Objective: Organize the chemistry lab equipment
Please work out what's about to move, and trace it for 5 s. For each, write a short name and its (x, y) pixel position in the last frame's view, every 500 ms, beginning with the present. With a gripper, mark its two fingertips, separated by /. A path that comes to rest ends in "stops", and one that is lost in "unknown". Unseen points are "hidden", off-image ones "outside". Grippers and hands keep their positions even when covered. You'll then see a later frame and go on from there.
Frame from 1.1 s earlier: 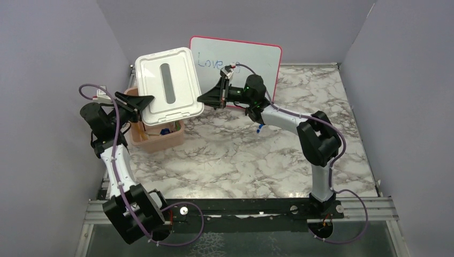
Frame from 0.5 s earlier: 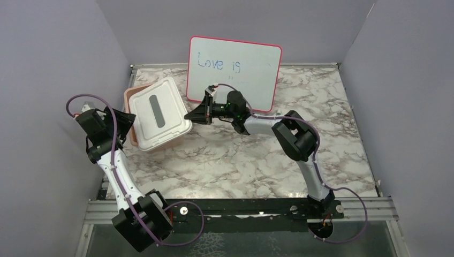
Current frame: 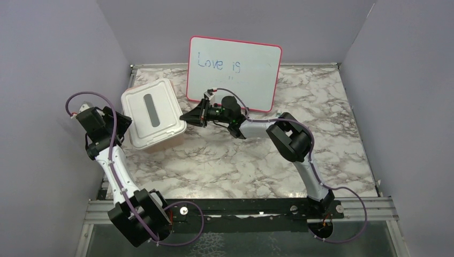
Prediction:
robot's left gripper: (122, 128)/(129, 117) (120, 125)/(127, 115) (119, 127)/(126, 116) (121, 130)/(128, 119) (119, 129)/(126, 118) (121, 107)/(128, 100) (132, 102)/(142, 95) (133, 100)/(144, 94) (151, 88)/(167, 84) (155, 102)/(176, 98) (148, 119)/(172, 118)
robot's right gripper: (180, 120)/(181, 121) (179, 119)/(179, 120) (177, 118)/(178, 120) (178, 118)/(182, 120) (183, 121)/(190, 123) (188, 118)/(194, 119) (202, 112)/(210, 112) (220, 113)/(228, 114) (256, 114)/(268, 116) (301, 122)/(315, 126) (324, 126)/(342, 133)

